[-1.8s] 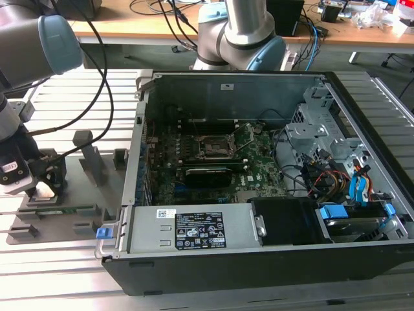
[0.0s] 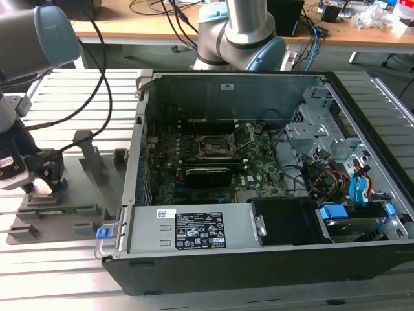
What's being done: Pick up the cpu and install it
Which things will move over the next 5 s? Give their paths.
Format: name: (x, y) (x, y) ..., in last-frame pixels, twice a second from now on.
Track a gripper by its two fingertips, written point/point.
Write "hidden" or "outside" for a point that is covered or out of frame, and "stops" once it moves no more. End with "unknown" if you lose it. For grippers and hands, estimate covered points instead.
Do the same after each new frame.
silver square CPU: (41, 187) (38, 185) (36, 181) (33, 178) (30, 174) (26, 169) (23, 165) (20, 161) (16, 157) (13, 152) (9, 147)
gripper: (64, 193)/(43, 195) (63, 191)/(41, 193) (61, 189)/(39, 190) (59, 186)/(37, 188) (56, 182)/(33, 183) (53, 177)/(29, 179) (51, 175)/(27, 176) (48, 171)/(24, 173) (46, 167)/(21, 169) (44, 164)/(18, 166) (39, 158)/(13, 160)

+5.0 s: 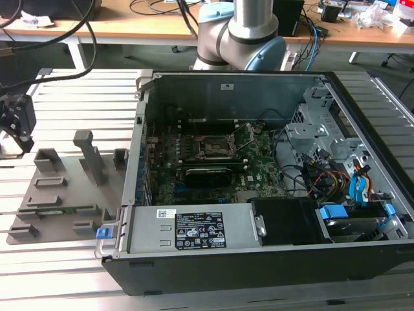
silver square CPU: (9, 147) hidden hidden hidden hidden hidden (4, 97) (10, 97) (24, 98) (46, 98) (66, 98)
gripper: (39, 158)/(13, 160) (36, 147)/(9, 149) (31, 136)/(3, 138) (27, 127)/outside (21, 117)/outside (21, 116)/outside (30, 116)/(1, 118) (41, 116)/(12, 117) (54, 115)/(26, 117) (76, 115)/(48, 116) (93, 114)/(64, 116)

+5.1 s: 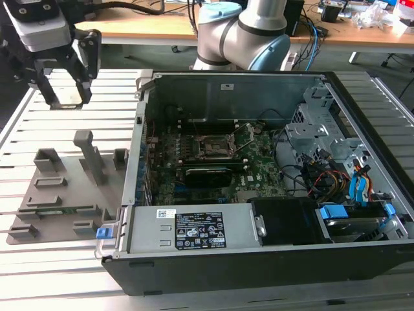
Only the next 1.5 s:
silver square CPU: (67, 98) (87, 98) (108, 98) (129, 98)
gripper: (96, 114)/(67, 116) (112, 114)/(84, 115) (131, 113)/(104, 114) (147, 113)/(120, 114)

